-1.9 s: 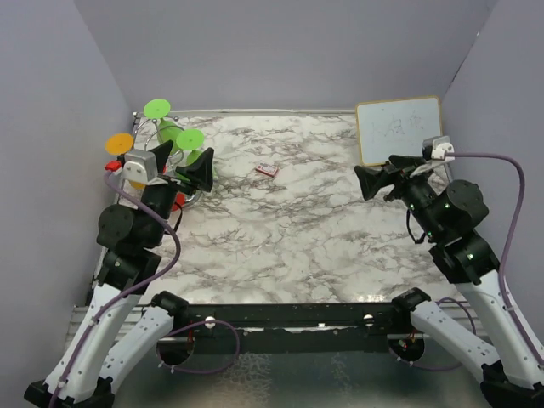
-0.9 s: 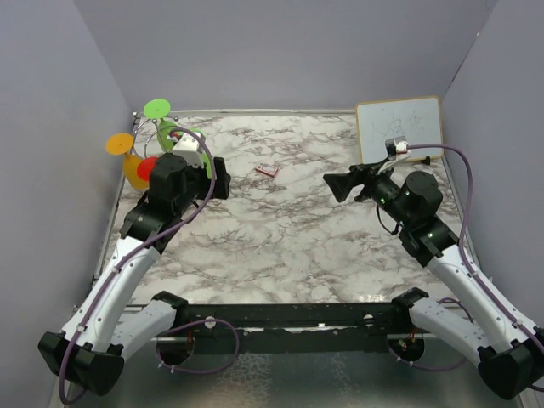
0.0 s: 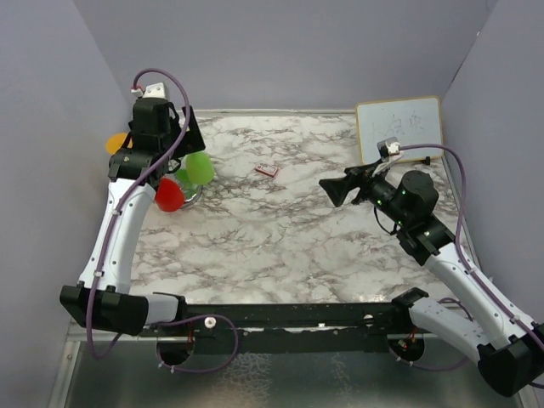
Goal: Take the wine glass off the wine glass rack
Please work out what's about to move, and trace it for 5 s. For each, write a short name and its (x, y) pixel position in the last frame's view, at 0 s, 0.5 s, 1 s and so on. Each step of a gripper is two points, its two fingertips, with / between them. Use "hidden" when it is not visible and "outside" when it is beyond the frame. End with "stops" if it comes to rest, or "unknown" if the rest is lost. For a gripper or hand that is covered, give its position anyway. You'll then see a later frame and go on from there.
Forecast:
red wine glass: (163, 185) (163, 185) (163, 185) (163, 185) (163, 185) (162, 185) (159, 188) (158, 191) (156, 194) (182, 161) (223, 140)
robot's left gripper: (163, 146)/(197, 137) (116, 175)/(144, 152) (144, 196)/(157, 168) (154, 189)/(155, 171) (151, 181)/(151, 170) (151, 178)/(151, 173) (150, 174)/(150, 172) (149, 172)/(149, 171) (147, 176)/(147, 176) (178, 142)/(178, 142) (215, 151)/(215, 151)
robot's right gripper: (321, 180)/(345, 169) (319, 183)/(342, 170) (315, 189)/(336, 174) (314, 191)/(336, 176) (313, 191)/(335, 176) (313, 190)/(336, 176) (313, 190)/(336, 176) (313, 190)/(336, 176) (313, 191)/(336, 177) (312, 195)/(335, 182) (302, 205)/(319, 191)

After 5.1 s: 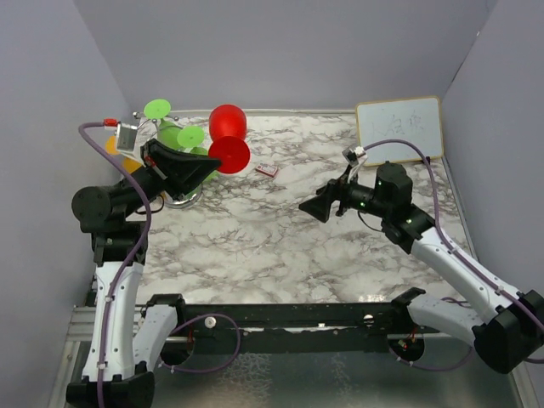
red wine glass: (229, 137) (251, 173) (266, 180) (274, 194) (276, 204) (278, 207) (285, 211) (322, 202) (374, 184) (391, 177) (393, 176)
robot's left gripper: (219, 157)/(219, 157) (236, 217)/(236, 218) (252, 224)/(252, 224) (265, 237)/(265, 238) (261, 242)/(261, 242) (261, 245)/(261, 246) (261, 247)/(261, 248) (259, 224)/(261, 255) (241, 190)/(261, 221) (212, 170)/(242, 191) (206, 169)/(237, 188)
robot's right gripper: (300, 205)/(316, 191) (292, 184)/(296, 161) (280, 176)/(288, 165) (288, 168)/(305, 155) (285, 185)/(297, 172) (269, 197)/(276, 189) (270, 202)/(271, 201) (302, 189)/(304, 188) (376, 164)/(378, 165) (387, 159)/(389, 159) (386, 158)/(390, 159)

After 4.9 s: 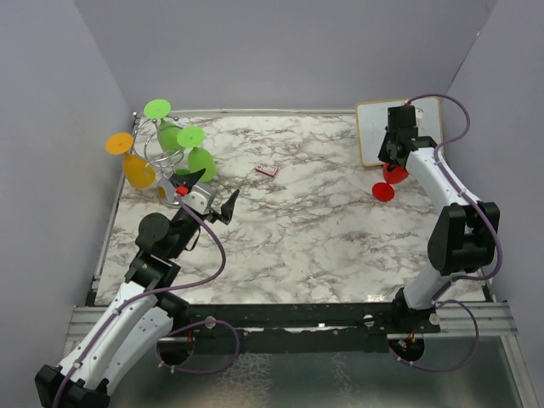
robot's left gripper: (206, 169)/(238, 188) (205, 169)/(237, 188) (206, 170)/(237, 189) (205, 170)/(236, 188) (198, 156)/(231, 156) (196, 154)/(218, 136) (190, 161)/(199, 138) (188, 159)/(195, 141) (186, 152)/(190, 139) (184, 153)/(187, 142) (185, 147)/(186, 143)
robot's right gripper: (387, 158)/(390, 159) (384, 153)/(394, 156) (344, 146)/(361, 145) (297, 193)/(314, 184) (306, 185)/(327, 172) stops

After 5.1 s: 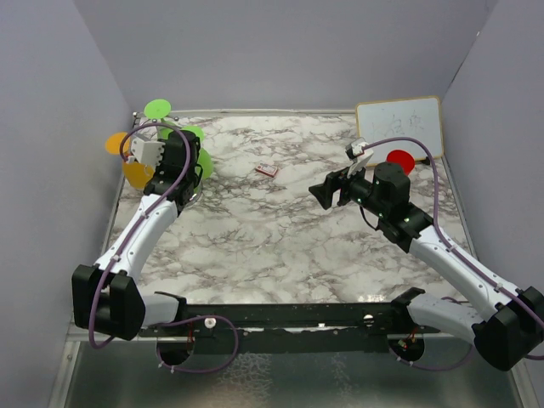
green wine glass: (196, 156) (194, 160) (195, 157) (201, 146) (215, 144) (232, 145) (250, 154) (271, 175) (286, 198) (288, 210) (286, 217)
robot's left gripper: (185, 147)/(186, 143) (184, 144)/(184, 142) (186, 138)/(186, 137) (190, 128)/(190, 128) (202, 130)/(202, 130) (217, 131)/(217, 131) (245, 150)/(245, 150) (264, 202)/(265, 202) (279, 240)/(279, 241) (278, 250)/(278, 250) (277, 257)/(277, 258)
robot's right gripper: (310, 187)/(330, 175) (310, 187)/(330, 175) (310, 187)/(330, 175) (310, 187)/(330, 175) (310, 187)/(330, 175) (309, 186)/(331, 174) (317, 163)/(338, 153) (305, 161)/(319, 148) (297, 170)/(299, 158) (286, 187)/(288, 182) (281, 198)/(283, 195)

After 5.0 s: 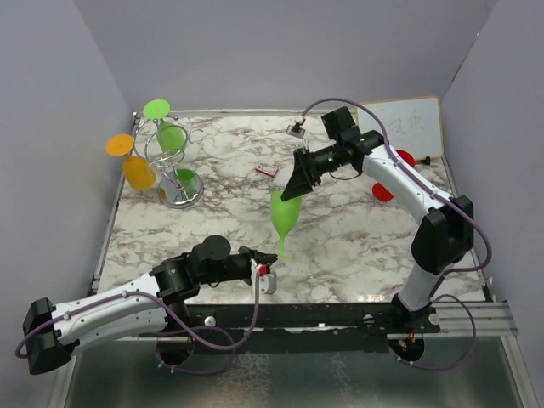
green wine glass: (286, 217) (285, 221) (285, 221) (304, 220) (366, 197) (397, 200) (401, 199) stops
robot's left gripper: (277, 257)/(277, 258) (273, 259)/(273, 259) (268, 258)/(268, 258) (262, 229)/(268, 261) (246, 208)/(264, 240) (228, 195)/(253, 222) (225, 193)/(251, 220) (222, 192)/(249, 218) (218, 186)/(247, 210) (220, 151)/(255, 171) (174, 104)/(210, 104)
robot's right gripper: (282, 198)/(283, 195) (282, 204)/(284, 202) (282, 205)/(283, 205) (301, 204)/(301, 203) (363, 178)/(365, 179) (397, 181)/(399, 182) (399, 179)/(401, 180) (397, 179)/(401, 181) (386, 161)/(402, 165) (327, 180)/(339, 171) (315, 194)/(324, 179)

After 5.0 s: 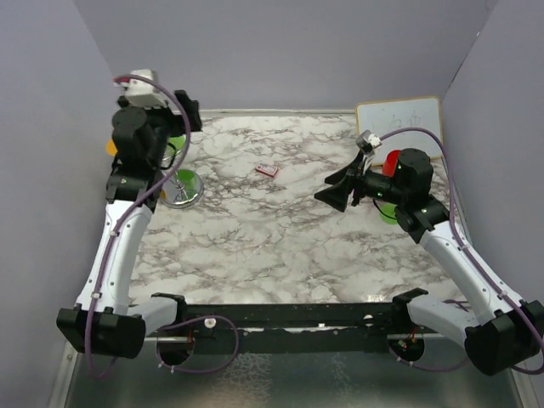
orange wine glass: (133, 163) (133, 163) (133, 163) (133, 163) (133, 163) (133, 161) (128, 164) (124, 164) (119, 159) (108, 158) (94, 137)
robot's left gripper: (162, 104)/(198, 101) (116, 160)/(131, 134) (120, 169)/(122, 145) (122, 166)/(121, 150) (119, 163)/(119, 152) (118, 159)/(117, 152) (115, 153)/(115, 151) (111, 148)/(111, 148) (108, 142)/(108, 142) (97, 142)/(97, 141) (92, 116)/(92, 115)
robot's right gripper: (315, 194)/(324, 180) (310, 201)/(318, 185) (307, 206)/(314, 188) stops

